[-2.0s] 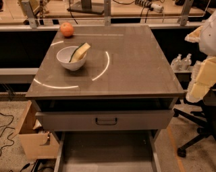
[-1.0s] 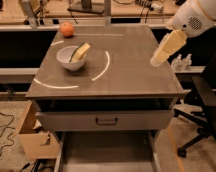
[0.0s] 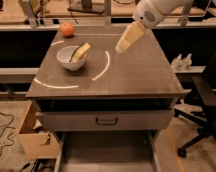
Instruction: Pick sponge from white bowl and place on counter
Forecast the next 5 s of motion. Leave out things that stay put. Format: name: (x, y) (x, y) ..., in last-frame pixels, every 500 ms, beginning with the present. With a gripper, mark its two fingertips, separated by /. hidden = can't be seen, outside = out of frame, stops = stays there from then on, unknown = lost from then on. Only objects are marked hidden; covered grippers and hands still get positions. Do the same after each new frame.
yellow and green sponge: (80, 53) (80, 53) (80, 53) (80, 53) (80, 53) (80, 53) (80, 53) (80, 53) (80, 53) (78, 54) (74, 55)
white bowl: (72, 58) (72, 58) (72, 58) (72, 58) (72, 58) (72, 58) (72, 58) (72, 58) (72, 58) (71, 58) (67, 59)
robot gripper with yellow fingers: (118, 51)/(120, 44) (106, 49)/(108, 42) (101, 52)/(103, 45) (94, 54)/(96, 46) (87, 55)/(88, 47) (80, 57)/(82, 49) (76, 58)/(77, 50) (75, 59)/(77, 51) (74, 60)/(76, 52) (75, 60)/(75, 53) (75, 59)/(74, 53)

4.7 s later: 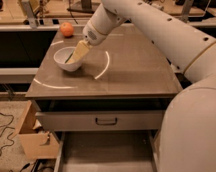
yellow and green sponge: (76, 55) (73, 55) (73, 54) (73, 51) (75, 44) (81, 39) (93, 34) (107, 39) (115, 50) (114, 61) (106, 65)
robot gripper with yellow fingers: (75, 59)/(75, 53) (74, 59)/(74, 53) (74, 58)/(73, 52) (74, 54)/(73, 48) (76, 48)/(76, 42) (82, 42)/(82, 36) (96, 37)/(95, 31) (110, 44)/(109, 37) (119, 55)/(118, 47) (118, 68)/(117, 59) (110, 72)/(109, 62)

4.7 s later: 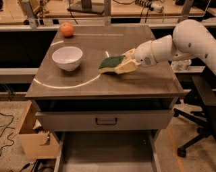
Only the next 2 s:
yellow and green sponge: (112, 64) (103, 65) (100, 66) stops
robot gripper with yellow fingers: (116, 71)/(115, 61) (107, 72)/(107, 62) (104, 72)/(104, 62) (103, 73)/(103, 62) (102, 73)/(103, 62)

